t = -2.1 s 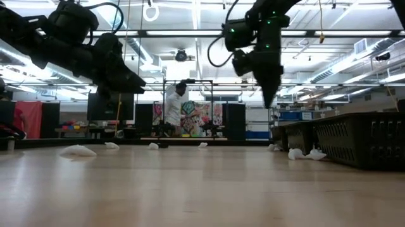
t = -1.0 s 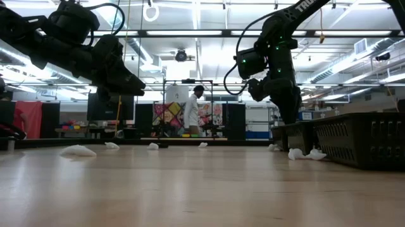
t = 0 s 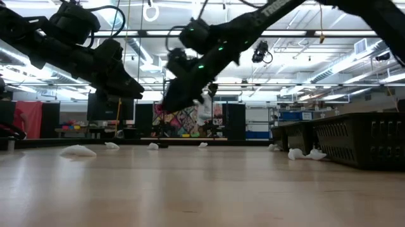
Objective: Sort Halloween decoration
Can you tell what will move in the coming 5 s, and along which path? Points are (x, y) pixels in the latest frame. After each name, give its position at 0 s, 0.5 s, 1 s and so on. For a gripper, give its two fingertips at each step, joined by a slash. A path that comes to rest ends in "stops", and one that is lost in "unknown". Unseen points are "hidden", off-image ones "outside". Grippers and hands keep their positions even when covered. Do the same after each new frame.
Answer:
small white ghost decoration: (153, 146) (153, 146) (153, 146) (153, 146) (154, 145) (169, 132) (193, 111) (247, 99) hidden hidden hidden
robot's left gripper: (142, 96)/(144, 91) (140, 98)/(142, 93) (138, 99)/(140, 94) (134, 100)/(136, 99) (134, 100)/(136, 98) stops
robot's right gripper: (163, 109)/(169, 113) (136, 123)/(145, 127) (139, 136)/(147, 138) (148, 147)/(155, 149) (150, 148)/(153, 148) (149, 145)/(151, 145) (174, 114)/(175, 114) (243, 97)/(243, 98) (292, 117)/(292, 118) (296, 126)/(298, 127) (255, 97)/(256, 100)

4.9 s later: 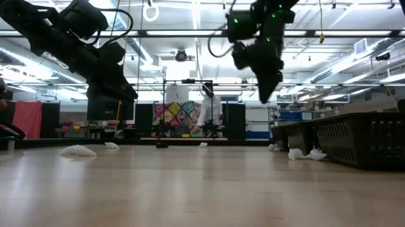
robot's left gripper: (134, 101)/(137, 97) (109, 109)/(103, 104) (104, 123)/(90, 118) (106, 138)/(87, 139) (99, 162)/(83, 166) (94, 163)/(92, 163) (100, 152)/(100, 152) (127, 127)/(127, 127) (118, 111)/(118, 111) (113, 103)/(113, 103) (129, 99)/(129, 99)
robot's right gripper: (263, 101)/(265, 103) (214, 76)/(217, 81) (207, 70)/(211, 75) (199, 64)/(204, 70) (199, 64)/(204, 70) (199, 63)/(203, 69) (199, 63)/(203, 69) (201, 63)/(204, 70) (188, 71)/(191, 79) (189, 121)/(195, 123) (202, 126)/(207, 127)

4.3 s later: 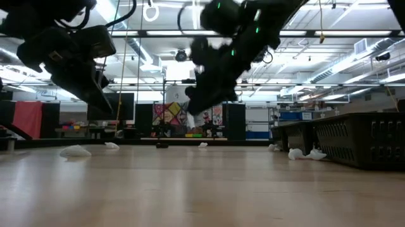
small white ghost decoration: (202, 145) (202, 145) (202, 145) (203, 145) (204, 145) (203, 144) (208, 136) (231, 124) (259, 115) (280, 117) hidden
robot's left gripper: (108, 111)/(108, 111) (121, 100)/(121, 100) (132, 101)/(132, 101) stops
robot's right gripper: (186, 108)/(191, 112) (205, 126)/(211, 127) (193, 127)/(198, 128) (200, 141)/(204, 142) (201, 146)/(204, 146) (203, 146)/(204, 145) (200, 137)/(201, 137) (232, 120)/(232, 122) (259, 112)/(259, 115) (278, 112)/(278, 114) (304, 129)/(304, 131)

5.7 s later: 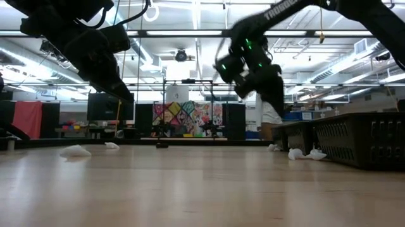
small black decoration: (162, 146) (162, 146) (162, 146) (162, 146) (162, 145) (163, 145) (167, 139) (194, 120) (221, 102) (237, 90) hidden
robot's left gripper: (131, 100)/(131, 100) (134, 102)/(134, 101) (149, 64)/(148, 60) (125, 65)/(124, 62) (113, 66)/(112, 62) (112, 66)/(111, 63) (109, 71)/(108, 68) (112, 74)/(111, 71) (113, 74)/(112, 72) (112, 75)/(111, 73) (116, 72)/(115, 70)
robot's right gripper: (286, 115)/(286, 117) (201, 102)/(204, 106) (165, 102)/(173, 107) (145, 122)/(154, 126) (154, 145)/(164, 144) (160, 147)/(164, 146) (164, 142)/(166, 142) (180, 108)/(181, 112) (228, 86)/(228, 91) (279, 73)/(279, 78) (390, 86)/(387, 93)

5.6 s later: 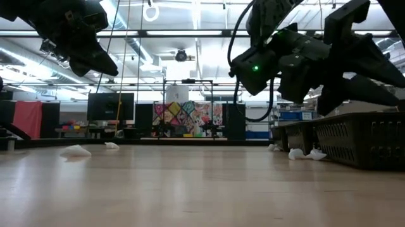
robot's left gripper: (116, 72)/(115, 69) (97, 97)/(94, 92) (88, 77)/(81, 67) (107, 73)/(111, 66) (154, 69)/(161, 63) (179, 68)/(184, 60) (149, 97)/(153, 89) (132, 115)/(138, 113) (116, 128)/(128, 127) (110, 148)/(123, 148) (108, 152)/(117, 152)
robot's right gripper: outside/(401, 102) (293, 67)/(288, 82) (167, 57)/(169, 68) (170, 34)/(174, 43) (205, 24)/(204, 31) (197, 31)/(196, 39) (197, 49)/(199, 57) (193, 41)/(194, 49) (192, 39)/(193, 48) (190, 35)/(191, 44) (189, 33)/(190, 42)

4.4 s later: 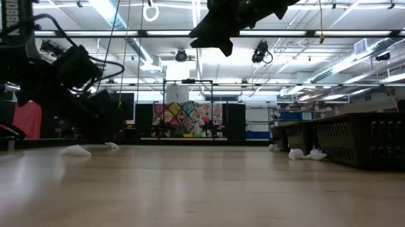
small white ghost decoration: (112, 146) (112, 146) hidden hidden (129, 137) (154, 117) (208, 113) (261, 110) hidden hidden hidden
robot's left gripper: (112, 142)/(125, 142) (108, 151)/(118, 152) (111, 152)/(114, 152) (120, 148)/(122, 148) (135, 141)/(137, 139) (159, 120)/(160, 117) (206, 109)/(207, 106) (276, 101)/(277, 99) (290, 114)/(295, 107) (285, 108)/(291, 98) (247, 115)/(252, 112)
robot's right gripper: (190, 35)/(191, 44) (189, 33)/(190, 42) (189, 33)/(190, 42) (189, 33)/(190, 42) (194, 35)/(195, 43) (196, 34)/(197, 42) (217, 31)/(219, 38) (231, 23)/(233, 30) (231, 23)/(233, 30) (234, 28)/(237, 35) (236, 25)/(239, 31)

